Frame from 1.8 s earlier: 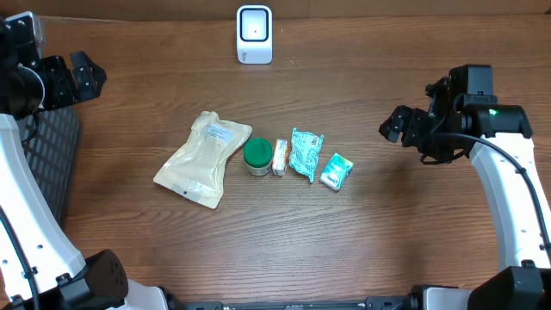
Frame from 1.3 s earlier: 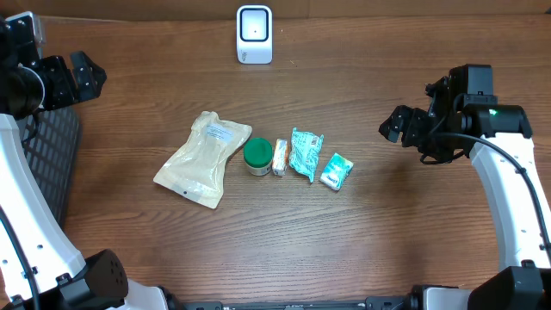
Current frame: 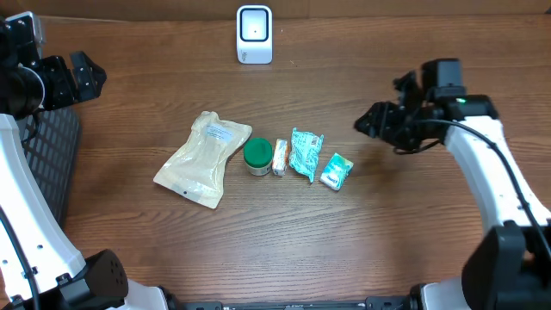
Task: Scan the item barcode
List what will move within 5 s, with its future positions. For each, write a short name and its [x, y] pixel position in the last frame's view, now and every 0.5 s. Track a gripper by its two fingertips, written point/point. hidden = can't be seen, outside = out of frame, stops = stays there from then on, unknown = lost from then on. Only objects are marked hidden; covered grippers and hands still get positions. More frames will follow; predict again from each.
small teal tissue pack: [337, 171] [337, 171] [337, 171] hidden hidden hidden [355, 167] [372, 165] [372, 165] [371, 165] [367, 166]
robot's right gripper: [357, 130]/[377, 137] [352, 158]/[367, 166] [346, 171]/[356, 175] [338, 170]/[345, 171] [316, 182]/[319, 181] [320, 187]/[321, 186] [328, 169]/[331, 169] [359, 141]/[367, 144] [388, 153]/[404, 161] [379, 167]/[391, 174] [380, 172]/[381, 172]

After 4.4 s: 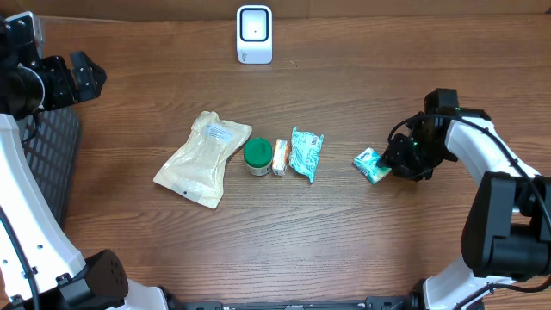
small teal tissue pack: [372, 165] [368, 166] [361, 164] [355, 163] [351, 163] [349, 164] [348, 164] [338, 160] [322, 130] [315, 106] [307, 111]
robot's right gripper: [380, 166]/[393, 172] [381, 172]/[381, 172] [376, 171]/[376, 171] [355, 170]/[365, 175] [360, 159]/[376, 161] [358, 171]/[370, 173] [358, 172]/[361, 173] [349, 175]/[350, 175] [328, 139]/[329, 139] [322, 117]/[322, 117] [319, 114]/[319, 114]

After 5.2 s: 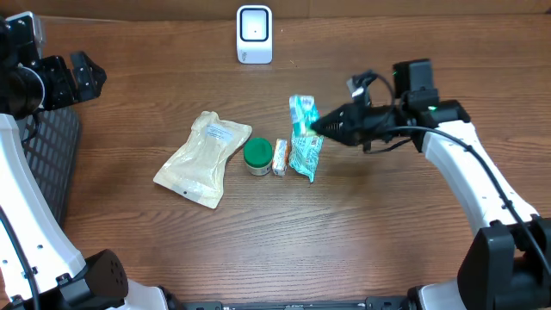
small teal tissue pack: [304, 115] [318, 80] hidden hidden hidden hidden hidden [334, 51] [408, 108] [432, 134] hidden
robot's right gripper: [314, 133]/[314, 133] [332, 87]/[332, 87] outside [287, 7]/[287, 7] [272, 24]/[272, 24] [268, 26]/[268, 26] [270, 34]/[270, 34] [383, 72]/[383, 72] [430, 122]/[430, 122] [434, 135]/[441, 143] [426, 134]/[435, 143]

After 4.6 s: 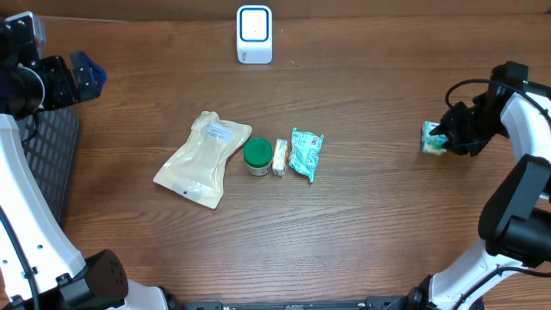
teal wipes pouch: [306, 154] [306, 154] [306, 154] [304, 155] [306, 156] [324, 147] [335, 139] [333, 139] [330, 137] stops
robot's right gripper: [433, 136]/[442, 145] [416, 123]/[427, 133] [327, 133]/[338, 136] [302, 159]/[306, 160] [297, 172]/[301, 173] [334, 160]/[344, 161] [318, 130]/[326, 130] [306, 165]/[313, 166] [338, 162]/[347, 164] [349, 138]/[363, 145] [341, 144]/[359, 158]

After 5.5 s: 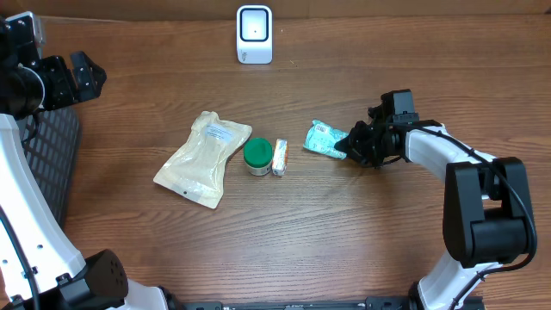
teal wipes pouch: [327, 140] [320, 141] [315, 131] [310, 121] [295, 96] [291, 53] hidden [255, 9] [258, 11] [261, 15] [298, 31]
robot's right gripper: [340, 149]/[341, 150] [330, 129]/[331, 130] [334, 126]/[334, 127] [324, 127]/[324, 127] [310, 129]/[311, 129] [302, 7]/[303, 7] outside [266, 10]/[266, 10] [268, 10]/[268, 10] [274, 13]/[274, 13] [288, 20]/[289, 20]

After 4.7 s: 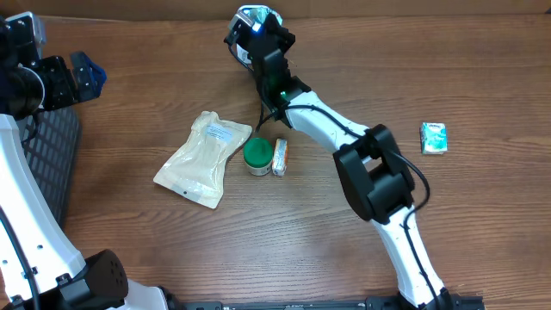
teal wipes pouch: [262, 21] [322, 38] [395, 100] [403, 131] [399, 135] [397, 135] [395, 134] [395, 134] [395, 134] hidden [395, 134]
small orange tissue pack: [280, 158] [280, 158] [280, 158] [280, 158] [280, 158] [280, 158] [280, 158] [280, 158] [287, 164] stops
robot's right gripper: [273, 20]/[273, 19] [336, 39]/[336, 39] [422, 115]/[422, 115] [422, 138]/[431, 144] [415, 148]/[427, 155] [327, 121]/[345, 124] [286, 146]/[300, 149] [285, 154]/[294, 156] [313, 164]/[325, 167] [306, 162]/[318, 166] [294, 178]/[306, 182]

